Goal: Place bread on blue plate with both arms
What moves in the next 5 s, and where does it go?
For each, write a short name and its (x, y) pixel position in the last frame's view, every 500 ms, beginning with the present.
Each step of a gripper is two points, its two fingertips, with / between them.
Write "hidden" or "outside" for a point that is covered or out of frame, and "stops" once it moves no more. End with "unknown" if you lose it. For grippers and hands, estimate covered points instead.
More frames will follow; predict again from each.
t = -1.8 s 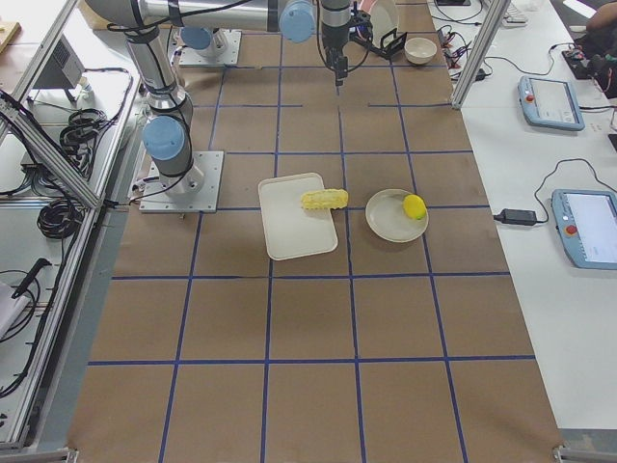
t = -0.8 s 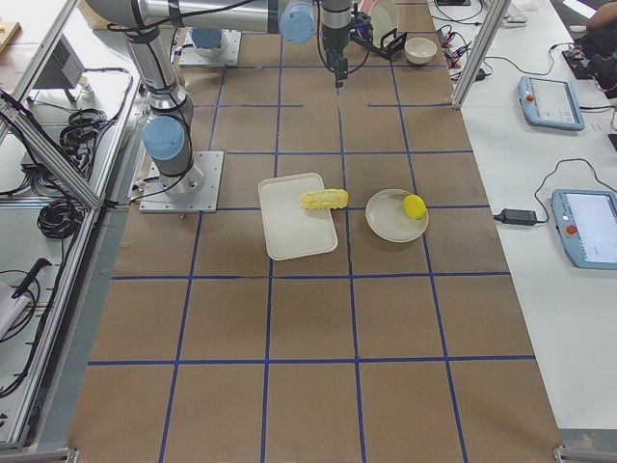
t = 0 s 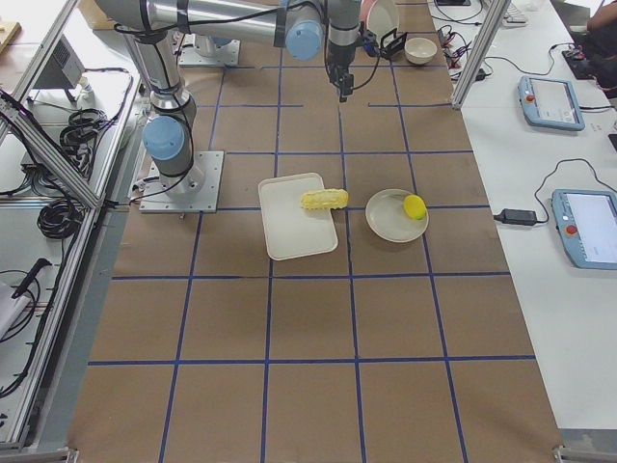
yellow ridged bread: (325, 200) (325, 200) (324, 200) (323, 197) (325, 183) (327, 170) (326, 156) (323, 141) (318, 154) (314, 168) (310, 180)
robot's left gripper: outside outside outside outside outside/(343, 1) outside/(346, 3) stops
robot's right gripper: (333, 85)/(342, 104) (332, 145)/(345, 164) (329, 178)/(343, 196) (323, 187)/(335, 205) (325, 194)/(330, 202) (332, 177)/(333, 180) (333, 141)/(334, 144) (328, 140)/(329, 143) (322, 178)/(324, 180) (316, 183)/(318, 187) (316, 166)/(327, 186)

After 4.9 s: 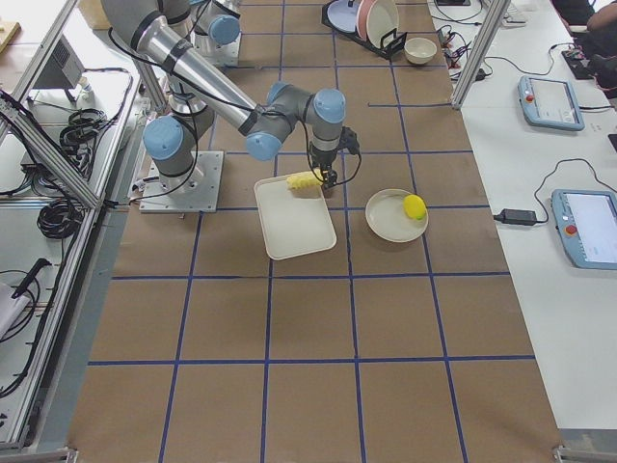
blue plate: (344, 15) (344, 15) (344, 15) (344, 15) (344, 14) (342, 11) (339, 7) (337, 3) (331, 3) (336, 31) (340, 64)
robot's left gripper: (348, 4)/(347, 7) (348, 8)/(347, 10) (348, 9)/(347, 9) (348, 3)/(348, 4) outside outside outside outside outside (333, 18)/(333, 18) (339, 50)/(339, 51)
robot's right gripper: (316, 168)/(326, 188) (324, 150)/(337, 169) (329, 122)/(342, 140) (328, 108)/(340, 126) (328, 107)/(340, 125) (327, 107)/(339, 124) (326, 108)/(338, 125) stops

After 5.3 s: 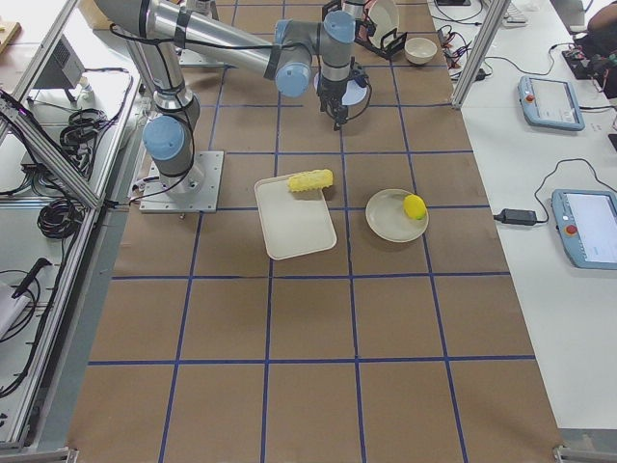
yellow ridged bread: (310, 180) (310, 180) (310, 180) (310, 180) (310, 180) (318, 154) (329, 119) (336, 97) (340, 91) (342, 95) (345, 99)
blue plate: (341, 88) (340, 94) (339, 99) stops
robot's left gripper: (340, 69)/(340, 70) (340, 78)/(340, 78) (347, 44)/(349, 50) (337, 2)/(340, 12) outside stops
robot's right gripper: (324, 111)/(336, 129) (323, 112)/(336, 129) (323, 129)/(335, 148) (320, 161)/(333, 179) (314, 170)/(326, 187) (316, 176)/(320, 182) (333, 135)/(335, 138) (345, 86)/(346, 88) (345, 93)/(346, 95) (350, 93)/(355, 103) (353, 92)/(361, 106)

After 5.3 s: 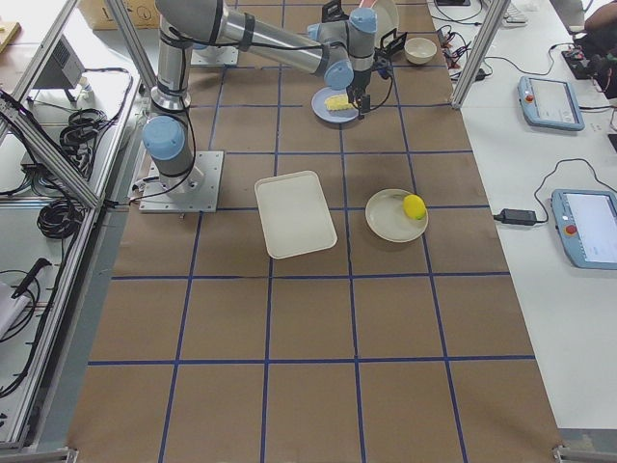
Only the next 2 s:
robot's right gripper: (351, 103)/(360, 118) (334, 104)/(341, 121) (324, 99)/(331, 116) (329, 93)/(336, 110) (333, 88)/(340, 105)

